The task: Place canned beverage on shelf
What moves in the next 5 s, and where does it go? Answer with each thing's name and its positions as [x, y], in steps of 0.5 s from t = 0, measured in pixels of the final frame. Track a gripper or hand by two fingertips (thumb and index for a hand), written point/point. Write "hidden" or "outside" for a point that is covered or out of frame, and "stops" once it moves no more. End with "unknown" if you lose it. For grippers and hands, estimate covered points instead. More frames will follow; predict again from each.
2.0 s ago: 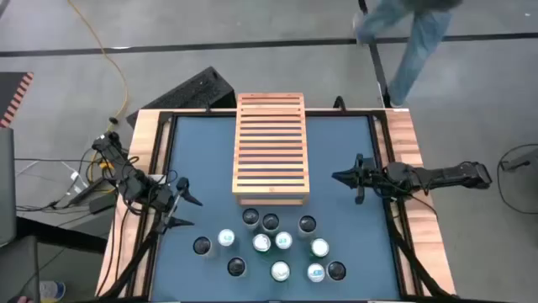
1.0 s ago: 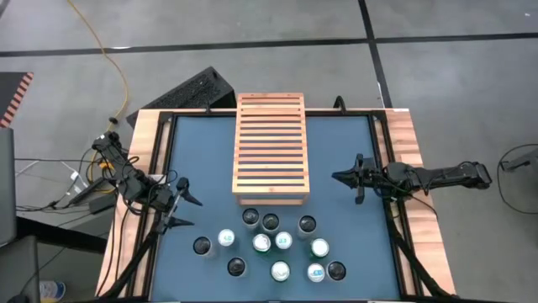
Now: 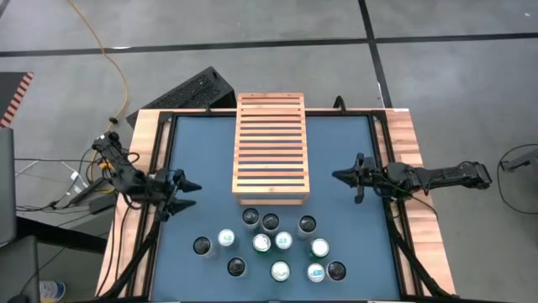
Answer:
robot's left gripper: [202, 188]/[196, 203] [184, 160]/[171, 165] [182, 156]/[171, 172] [199, 197]/[201, 215] [197, 229]/[206, 248] [199, 229]/[206, 249] [202, 234]/[208, 254] [201, 238]/[208, 257] [203, 235]/[209, 254] [201, 236]/[208, 255] [206, 234]/[213, 253]

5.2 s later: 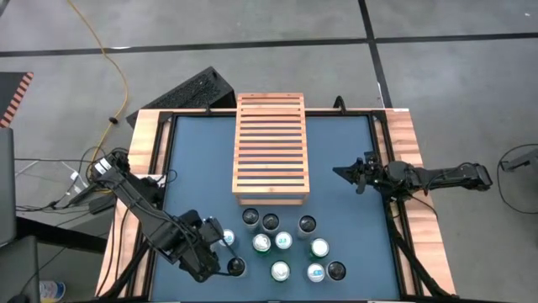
silver can with black top: [208, 247] [206, 247] hidden hidden hidden hidden hidden hidden [211, 241] [214, 226] [216, 212]
robot's left gripper: [208, 237]/[215, 255] [204, 235]/[212, 253] [204, 238]/[212, 255] [201, 235]/[209, 254] [202, 237]/[210, 255] [202, 241]/[210, 259] [205, 238]/[213, 256] [204, 237]/[213, 254] [205, 239]/[211, 253] [201, 230]/[209, 243] [202, 203]/[209, 216]

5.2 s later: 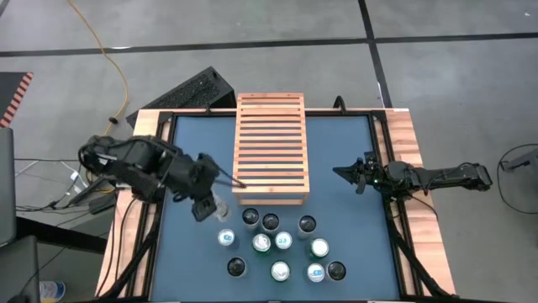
silver can with black top: [217, 206] [228, 172] [230, 127] [233, 93] [240, 93] [244, 113] [247, 124] [246, 123] [244, 119] stops
robot's left gripper: [207, 190]/[214, 203] [217, 158]/[223, 170] [218, 104]/[224, 117] [226, 77]/[230, 90] [233, 76]/[235, 90] [242, 102]/[241, 116] [247, 110]/[245, 125] [247, 106]/[246, 122] [246, 101]/[246, 120] [241, 86]/[242, 105] [242, 77]/[246, 98]
robot's right gripper: [333, 170]/[333, 170] [333, 169]/[333, 169] [333, 169]/[333, 169] [335, 163]/[335, 163] [335, 161]/[335, 161] [336, 159]/[336, 159] [336, 160]/[336, 160] [336, 160]/[336, 160] [336, 160]/[336, 160] [343, 149]/[343, 149] [371, 119]/[371, 119]

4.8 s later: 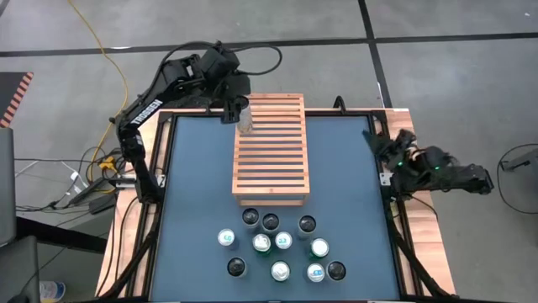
silver can with black top: [244, 115] [243, 115] [243, 115] [243, 115] [243, 115] [243, 115] [243, 115] [244, 111] [247, 99] [251, 88] [247, 90]
robot's left gripper: [244, 83]/[246, 103] [227, 76]/[233, 96] [211, 83]/[218, 103] [206, 84]/[212, 104] [204, 85]/[210, 104] [206, 86]/[211, 106] [206, 86]/[211, 106] [206, 85]/[211, 105] [207, 82]/[213, 101] stops
robot's right gripper: [362, 132]/[362, 132] [366, 114]/[366, 114] [321, 114]/[331, 102] [263, 108]/[271, 89] [237, 109]/[241, 90] [237, 112]/[240, 93] [235, 112]/[239, 97] [238, 108]/[241, 100] [240, 96]/[246, 89] [247, 79]/[255, 73] [242, 83]/[250, 77]

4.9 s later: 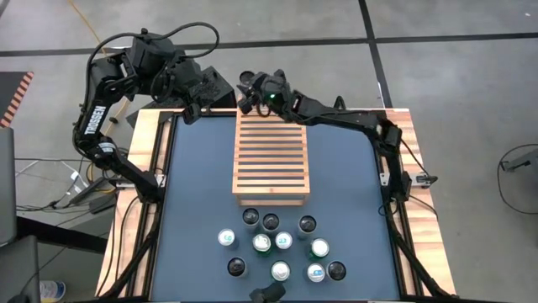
robot's right gripper: [243, 83]/[251, 77] [245, 79]/[254, 73] [243, 83]/[252, 78] [241, 85]/[251, 79] [237, 90]/[249, 81] [237, 85]/[250, 73] [238, 86]/[244, 71] [239, 93]/[242, 78] [241, 90]/[244, 75] [240, 82]/[245, 66] [239, 81]/[244, 65]

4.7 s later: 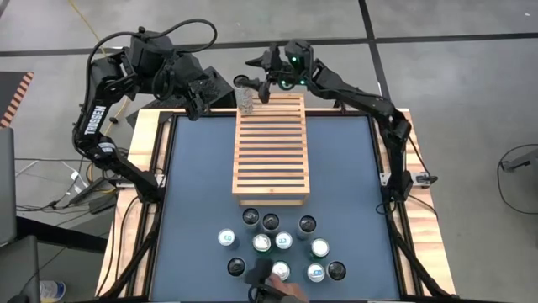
human hand: [265, 284]/[273, 275] [263, 284]/[271, 275] [261, 284]/[269, 275] [259, 286]/[267, 277] [260, 288]/[268, 279] [262, 289]/[271, 281] [261, 296]/[270, 289] stops
robot's right gripper: [241, 80]/[246, 64] [239, 82]/[244, 66] [239, 86]/[243, 71] [238, 91]/[242, 77] [237, 92]/[240, 84] [241, 82]/[246, 75] [237, 85]/[243, 78] [247, 72]/[255, 67] [243, 78]/[250, 73] stops

